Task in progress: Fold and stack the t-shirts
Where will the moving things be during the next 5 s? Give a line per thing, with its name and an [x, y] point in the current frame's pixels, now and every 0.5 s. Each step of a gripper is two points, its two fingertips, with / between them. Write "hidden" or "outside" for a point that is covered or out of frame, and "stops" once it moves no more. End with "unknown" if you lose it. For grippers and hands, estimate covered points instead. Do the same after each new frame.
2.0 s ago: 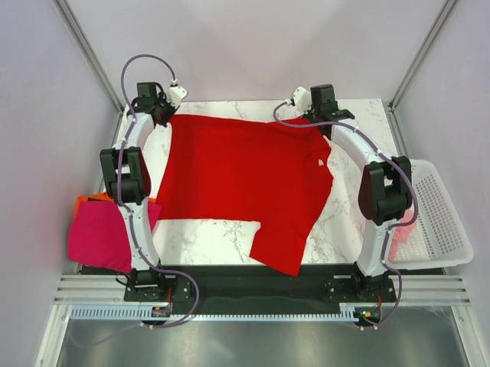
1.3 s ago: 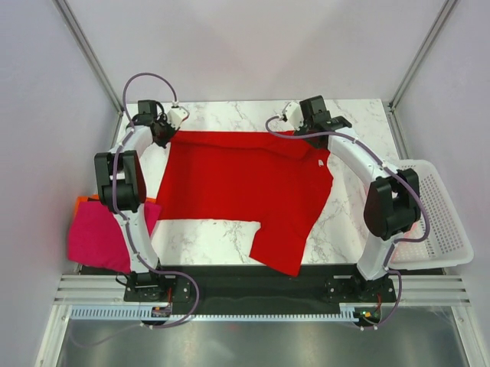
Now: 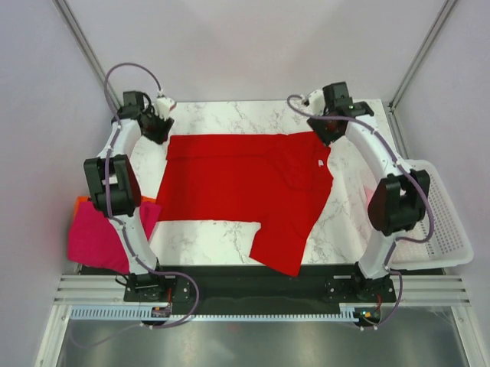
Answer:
red t-shirt: [250, 189] [250, 189] [250, 189] [250, 189] [250, 189] [250, 188] [250, 186] [253, 163] [258, 131] [268, 149] [266, 174]
robot's left gripper: [156, 132]/[167, 139] [163, 132]/[174, 133] [164, 131]/[175, 132] [167, 134]/[178, 135] [172, 134]/[181, 135] [170, 138]/[180, 139] [174, 137]/[174, 137] [167, 110]/[167, 110] [155, 94]/[155, 94] [128, 117]/[128, 117] [146, 127]/[146, 127]
robot's right gripper: [324, 142]/[333, 135] [319, 139]/[327, 135] [314, 131]/[322, 127] [312, 133]/[321, 130] [313, 133]/[318, 131] [313, 133]/[318, 131] [315, 130]/[315, 130] [324, 101]/[324, 101] [345, 81]/[345, 81] [399, 97]/[399, 97] [371, 120]/[371, 120]

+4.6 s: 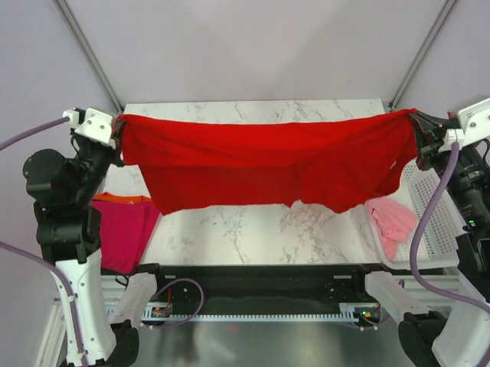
red t-shirt: [269, 161] [264, 179] [258, 187] [256, 173] [257, 165] stops
robot's left gripper: [123, 117]/[123, 117] [158, 138]/[158, 138] [180, 137]/[180, 137] [177, 123]/[177, 123] [170, 110]/[180, 112] [165, 121]/[175, 124] [176, 157]/[183, 159] [172, 175]/[178, 178] [171, 183]/[176, 186] [172, 184]/[176, 187] [171, 193]/[177, 196]
robot's right gripper: [412, 108]/[412, 108] [353, 120]/[353, 120] [326, 124]/[326, 124] [321, 112]/[321, 112] [322, 100]/[332, 95] [303, 158]/[309, 144] [307, 224]/[305, 212] [308, 225]/[305, 214] [302, 228]/[297, 217] [298, 232]/[294, 224] [299, 234]/[295, 227]

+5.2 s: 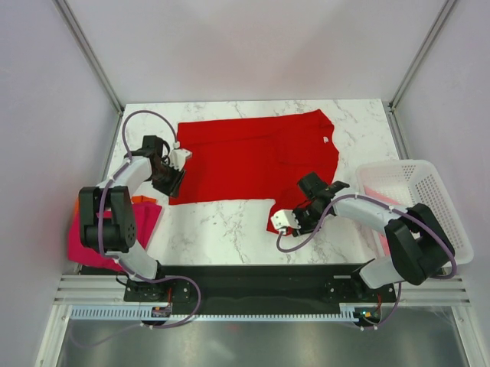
red t-shirt: [257, 165] [257, 165] [257, 165] [257, 161] [256, 154] [254, 146] [254, 144] stops
robot's left gripper: [171, 193]/[177, 197] [170, 202]/[178, 206] [172, 202]/[172, 202] [172, 192]/[172, 192] [171, 174]/[171, 174] [173, 158]/[173, 158] [176, 145]/[176, 145] [178, 143]/[178, 143] [177, 145]/[177, 145] [177, 135]/[179, 136] [190, 154]/[191, 154]
robot's right gripper: [298, 234]/[295, 227] [295, 231]/[293, 227] [294, 228]/[294, 228] [299, 208]/[299, 208] [306, 177]/[306, 177] [305, 137]/[305, 137] [301, 118]/[301, 118] [299, 111]/[299, 111] [296, 109]/[296, 109] [299, 101]/[304, 94] [292, 125]/[296, 120]

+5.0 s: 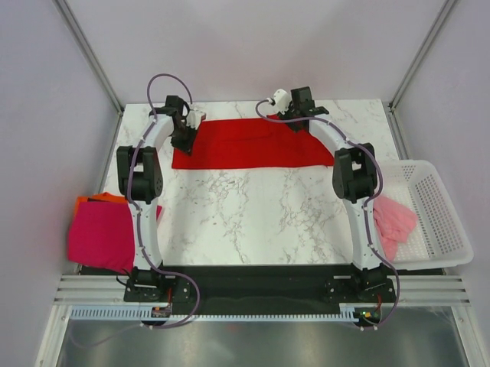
red t-shirt: [254, 142] [254, 142] [254, 142] [254, 141] [254, 141] [254, 142] [254, 149] [253, 156] [251, 163] [247, 170] [246, 174]
robot's left gripper: [190, 154]/[191, 154] [190, 157]/[191, 157] [189, 158]/[190, 158] [189, 158]/[190, 159] [184, 165]/[187, 169] [181, 164]/[185, 170] [183, 171]/[183, 171] [188, 190]/[188, 190] [187, 215]/[187, 215] [189, 224]/[189, 224] [213, 241]/[213, 241]
robot's right gripper: [292, 125]/[296, 120] [291, 126]/[294, 122] [294, 123]/[294, 123] [298, 107]/[304, 102] [308, 101]/[317, 95] [300, 105]/[309, 98] [307, 114]/[316, 107] [315, 126]/[324, 118] [320, 148]/[327, 143] [318, 158]/[321, 156] [311, 137]/[314, 135]

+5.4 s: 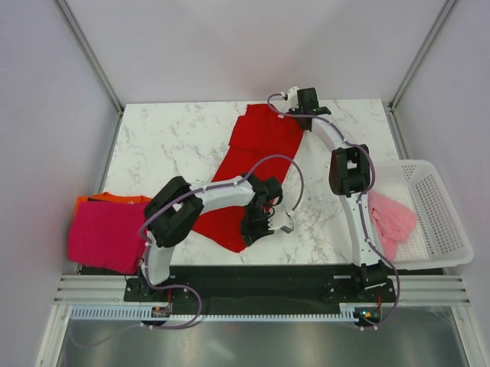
red t-shirt: [250, 177] [250, 177] [251, 178] [254, 178] [256, 178] [256, 178] [256, 178] [256, 178] [256, 178] [256, 176] [256, 162]
robot's left gripper: [249, 245]/[249, 245] [254, 227]/[254, 232] [250, 231]/[250, 234] [265, 232]/[266, 235] [270, 225]/[271, 231] [223, 166]/[236, 172] [206, 234]/[219, 231] [213, 242]/[221, 239] [217, 243]/[222, 241] [226, 233]/[226, 233] [229, 196]/[229, 196]
robot's right gripper: [304, 124]/[308, 121] [303, 115]/[311, 111] [298, 131]/[304, 128] [284, 132]/[290, 128] [285, 129]/[296, 122] [301, 129]/[318, 127] [292, 231]/[304, 234] [286, 239]/[297, 243] [282, 244]/[290, 248] [289, 244]/[289, 244] [284, 203]/[284, 203]

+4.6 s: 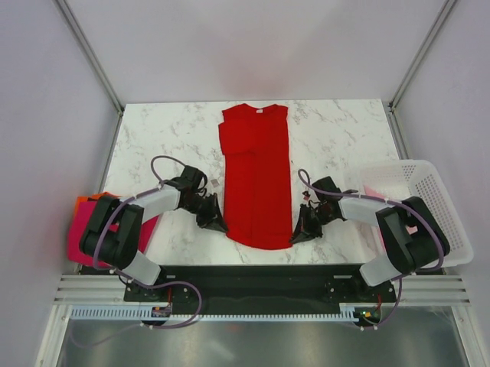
red t-shirt: [256, 176] [256, 159] [256, 155] [256, 154] [256, 154] [256, 154] [256, 154] [256, 154] [256, 154] [259, 160] [259, 158]
robot's left gripper: [227, 230]/[227, 230] [229, 191]/[229, 191] [230, 174]/[230, 174] [230, 171]/[230, 171] [210, 170]/[226, 167] [218, 200]/[227, 194] [221, 198]/[229, 192] [224, 200]/[230, 195] [229, 199]/[229, 199] [225, 198]/[225, 198] [227, 188]/[227, 188]
robot's right gripper: [290, 242]/[290, 242] [284, 200]/[284, 200] [283, 173]/[283, 173] [280, 169]/[280, 169] [283, 165]/[292, 168] [288, 194]/[295, 199] [286, 194]/[293, 199] [285, 194]/[290, 199] [287, 199]/[287, 199] [291, 205]/[291, 205] [293, 194]/[293, 194]

